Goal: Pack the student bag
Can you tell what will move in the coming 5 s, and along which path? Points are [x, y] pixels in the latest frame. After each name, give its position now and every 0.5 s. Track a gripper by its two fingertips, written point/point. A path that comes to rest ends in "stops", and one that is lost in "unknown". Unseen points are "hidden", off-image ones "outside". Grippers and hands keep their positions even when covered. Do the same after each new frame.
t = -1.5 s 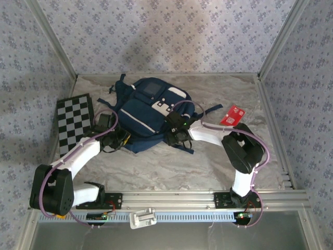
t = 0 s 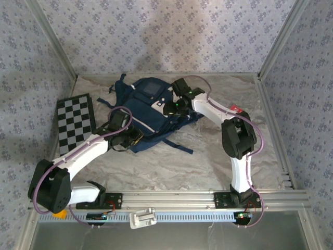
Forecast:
navy blue backpack: [151, 113] [151, 113] [152, 113] [164, 114] [163, 115] [162, 115] [161, 115] [161, 115] [161, 114] stops
robot's left gripper: [138, 139]/[141, 136] [138, 144]/[140, 141] [138, 145]/[140, 143] [134, 130]/[136, 128] [130, 125]/[139, 120] [141, 139]/[159, 137] [147, 131]/[161, 131] [148, 130]/[157, 131] [155, 130]/[163, 132] [156, 129]/[161, 130] [158, 129]/[161, 130]
robot's right gripper: [166, 113]/[175, 114] [157, 116]/[165, 116] [162, 118]/[162, 118] [164, 116]/[164, 116] [159, 115]/[160, 115] [159, 114]/[159, 114] [159, 113]/[159, 113] [158, 112]/[158, 112] [159, 110]/[159, 110] [159, 107]/[159, 107] [159, 105]/[159, 106]

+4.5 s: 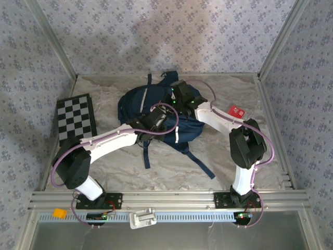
robot's left gripper: [156, 129]/[161, 130] [158, 129]/[161, 130] [156, 127]/[159, 127] [150, 119]/[150, 119] [154, 125]/[158, 126] [154, 124]/[160, 126] [153, 132]/[160, 134] [154, 129]/[160, 130] [156, 127]/[158, 127] [154, 128]/[154, 128] [149, 129]/[149, 129]
robot's right gripper: [159, 107]/[159, 107] [159, 105]/[159, 105] [158, 104]/[158, 104] [158, 108]/[158, 108] [158, 111]/[158, 111] [159, 112]/[159, 112] [158, 111]/[158, 111] [157, 112]/[157, 112] [156, 111]/[156, 111] [156, 111]/[156, 111] [158, 114]/[158, 114]

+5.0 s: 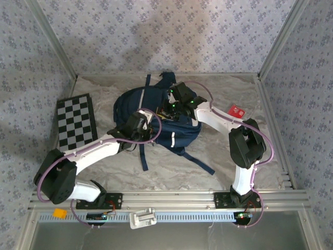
navy blue backpack: [158, 115] [158, 115] [158, 113] [160, 110] [161, 109] [161, 109] [161, 109] [161, 108] [161, 108] [159, 109] [159, 109]
robot's left gripper: [149, 129]/[149, 129] [149, 129]/[149, 129] [156, 134]/[156, 134] [169, 131]/[169, 131] [168, 132]/[168, 132] [166, 133]/[166, 133] [166, 136]/[168, 136] [167, 135]/[169, 135] [164, 132]/[164, 132] [157, 137]/[159, 137] [158, 136]/[158, 136]
robot's right gripper: [158, 114]/[158, 114] [162, 132]/[166, 133] [181, 133]/[184, 134] [191, 120]/[196, 122] [174, 121]/[181, 128] [177, 125]/[178, 127] [177, 126]/[177, 126] [176, 126]/[176, 126] [178, 125]/[178, 125] [183, 120]/[183, 120] [179, 122]/[179, 122]

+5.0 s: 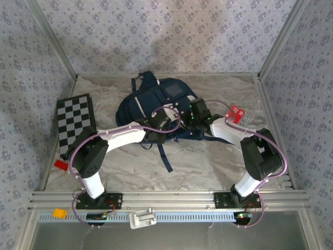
robot's left gripper: [158, 136]/[158, 136] [155, 134]/[155, 134] [156, 134]/[156, 134] [161, 134]/[161, 134] [161, 135]/[161, 135] [160, 135]/[160, 135] [149, 134]/[149, 134] [151, 136]/[151, 136] [151, 136]/[151, 136] [155, 140]/[155, 140] [147, 138]/[147, 138]
robot's right gripper: [179, 122]/[179, 122] [182, 122]/[182, 123] [190, 108]/[190, 108] [181, 112]/[188, 118] [168, 124]/[172, 128] [171, 125]/[172, 125] [185, 115]/[185, 115] [174, 127]/[181, 132] [167, 128]/[172, 132] [187, 120]/[187, 120] [184, 113]/[190, 118]

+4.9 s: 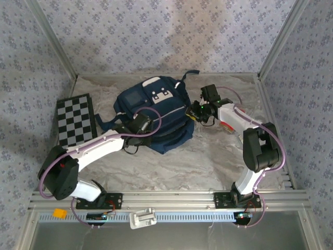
red flat box: [232, 118] [232, 118] [232, 118] [232, 118] [232, 118] [232, 118] [232, 118] [231, 119] [226, 122] [209, 141] [205, 147]
robot's left gripper: [146, 138]/[146, 138] [148, 138]/[148, 138] [149, 138]/[149, 138] [142, 130]/[142, 130] [134, 125]/[134, 125] [128, 127]/[136, 126] [152, 134]/[162, 133] [165, 132]/[176, 131] [164, 132]/[175, 131] [160, 134]/[172, 133] [184, 147]/[191, 145]
robot's right gripper: [187, 114]/[191, 116] [169, 127]/[178, 134] [168, 125]/[168, 126] [176, 119]/[176, 119] [171, 119]/[171, 119] [176, 119]/[186, 126] [218, 117]/[231, 125] [218, 110]/[230, 115] [215, 118]/[224, 122] [194, 143]/[203, 145] [209, 149]/[218, 154]

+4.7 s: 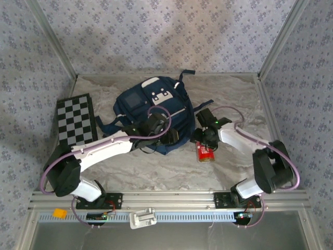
red flat box: [204, 147] [205, 147] [205, 146] [204, 146] [204, 144] [208, 139] [203, 129] [200, 124] [199, 124] [183, 119] [169, 108]
robot's left gripper: [165, 139]/[175, 137] [191, 151]/[196, 149] [195, 151]/[195, 151] [194, 151]/[194, 151] [193, 151]/[193, 151] [188, 145]/[190, 145] [157, 120]/[168, 123] [161, 124]/[170, 133] [168, 123]/[168, 123] [159, 100]/[159, 100] [160, 97]/[160, 97]
robot's right gripper: [195, 141]/[206, 145] [211, 154]/[219, 160] [208, 154]/[216, 159] [203, 151]/[210, 157] [205, 152]/[207, 154] [210, 150]/[210, 150] [206, 137]/[206, 137] [201, 133]/[201, 133] [201, 133]/[202, 133] [186, 131]/[186, 131] [164, 112]/[164, 112]

